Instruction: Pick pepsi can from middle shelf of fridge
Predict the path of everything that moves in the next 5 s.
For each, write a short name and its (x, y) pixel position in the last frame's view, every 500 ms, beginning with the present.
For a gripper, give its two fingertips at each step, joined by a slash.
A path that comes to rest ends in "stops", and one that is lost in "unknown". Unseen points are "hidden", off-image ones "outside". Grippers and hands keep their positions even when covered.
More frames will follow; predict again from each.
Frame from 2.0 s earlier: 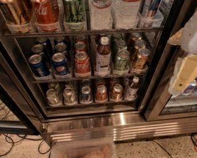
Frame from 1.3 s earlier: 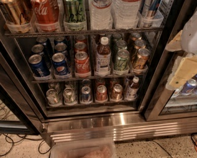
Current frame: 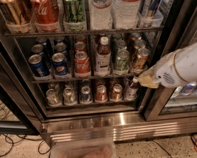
robot gripper: (138, 80)/(139, 77) (134, 78)/(134, 75) (116, 87)/(117, 84) (106, 86)/(107, 83) (101, 85)/(103, 83) (99, 85)/(101, 83) (97, 84)/(99, 82) (98, 89)/(101, 87) (91, 88)/(94, 86) (86, 88)/(90, 86) (76, 88)/(79, 87)

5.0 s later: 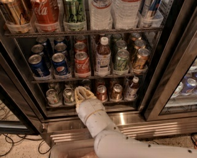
robot gripper: (76, 88)/(79, 87) (71, 87)/(74, 85) (66, 85)/(69, 84) (60, 83)/(63, 82) (53, 81)/(56, 80) (46, 83)/(59, 76) (38, 84)/(62, 72) (38, 83)/(61, 71) (39, 81)/(60, 70) (43, 79)/(64, 68) (47, 78)/(67, 67)

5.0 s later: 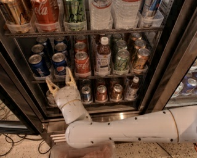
blue Pepsi can: (61, 64) (61, 64) (61, 64) (58, 64) (57, 64) (56, 62) (54, 58) (51, 54) (51, 55) (54, 57) (60, 59)
blue Pepsi can: (62, 54) (62, 54) (62, 54) (62, 54) (62, 54) (63, 54) (63, 54) (63, 55) (63, 56) (62, 59) hidden
robot gripper: (47, 78)/(67, 67) (49, 75)/(69, 65) (49, 73)/(68, 64) (47, 69)/(67, 60) (48, 66)/(65, 58) (47, 65)/(64, 56) (45, 61)/(62, 52) (41, 58)/(59, 48) (41, 58)/(59, 48) (43, 60)/(62, 49) (49, 63)/(68, 51)

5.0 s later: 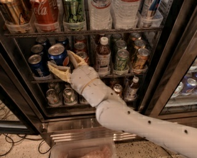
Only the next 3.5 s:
blue Pepsi can: (60, 59) (70, 60) (71, 62) (77, 64) (94, 65) (94, 76) (92, 79) (91, 79)
robot gripper: (49, 63)/(68, 51) (58, 61)/(77, 49) (60, 63)/(80, 51) (66, 65)/(86, 52) (83, 68)/(102, 54) (84, 79)/(103, 64) (82, 83)/(100, 66) (81, 82)/(99, 65)

